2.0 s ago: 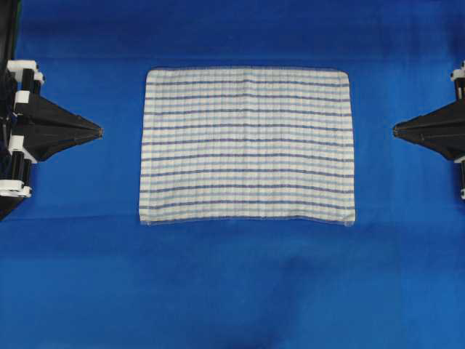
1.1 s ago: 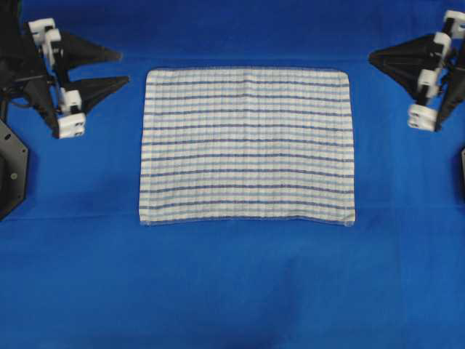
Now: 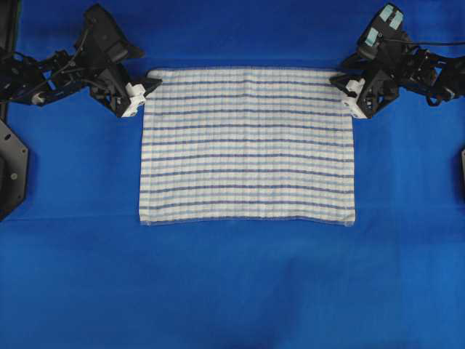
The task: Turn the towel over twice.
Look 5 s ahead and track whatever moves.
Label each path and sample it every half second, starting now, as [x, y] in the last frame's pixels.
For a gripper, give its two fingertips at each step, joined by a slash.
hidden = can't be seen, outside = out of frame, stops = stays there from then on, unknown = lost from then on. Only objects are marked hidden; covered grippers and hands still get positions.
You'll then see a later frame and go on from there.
blue-striped white towel: [247, 145] [247, 143] [248, 131] [256, 73] [255, 31] [256, 44] [256, 71] [258, 97] [257, 124] [256, 126] [258, 136]
robot's left gripper: [146, 47]/[166, 80] [152, 65]/[155, 69] [155, 51]/[157, 55] outside outside outside [155, 48]/[157, 54] [156, 131]/[156, 136] [154, 180]/[154, 185] [159, 183]/[158, 195] [160, 166]/[157, 212]
robot's right gripper: [328, 88]/[348, 59] [334, 80]/[341, 69] [339, 64]/[347, 53] outside outside outside [360, 57]/[367, 42] [356, 142]/[360, 127] [354, 188]/[356, 174] [354, 192]/[357, 177] [345, 202]/[351, 161]

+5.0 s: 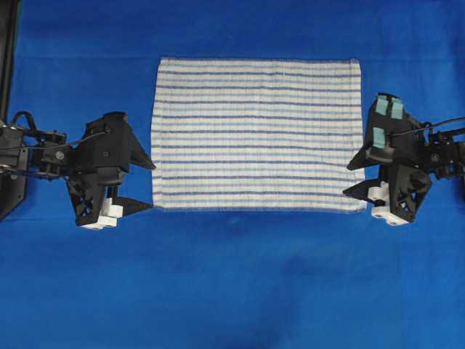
blue-striped white towel: [258, 136] [258, 136] [258, 136] [258, 136] [258, 136] [258, 135] [259, 134] [258, 106] [256, 59] [255, 25] [256, 36]
robot's left gripper: [160, 166]/[157, 212] [159, 139]/[154, 191] [152, 131]/[146, 185] [160, 79]/[165, 131] [165, 46]/[181, 86] [163, 43]/[181, 76] [170, 65]/[171, 69] [168, 36]/[170, 39] outside outside outside/[153, 0]
robot's right gripper: [345, 202]/[351, 161] [356, 177]/[357, 126] [369, 165]/[370, 110] [354, 99]/[371, 55] [344, 77]/[365, 44] [343, 80]/[365, 51] [349, 71]/[357, 60] [350, 46]/[359, 34] outside outside outside

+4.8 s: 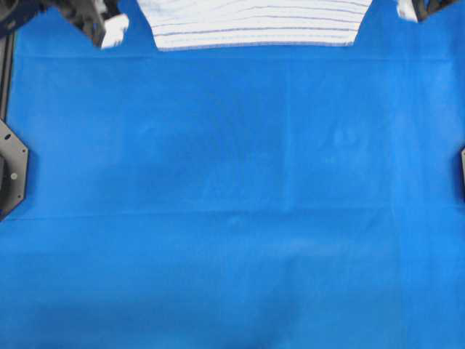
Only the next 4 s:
blue-striped white towel: [254, 17] [260, 68] [251, 104] [251, 115] [251, 124] [251, 130] stops
robot's left gripper: outside [153, 59]/[154, 64] [156, 151]/[156, 156] [162, 182]/[162, 187] [162, 168]/[159, 204] [163, 147]/[160, 195] [137, 98]/[138, 152] [87, 85]/[89, 141] [76, 100]/[79, 150]
robot's right gripper: outside [371, 69]/[380, 53] [357, 151]/[364, 136] [354, 183]/[360, 168] [345, 197]/[361, 157] [344, 173]/[360, 131] [385, 128]/[401, 75] [434, 113]/[449, 62] [421, 132]/[435, 92]

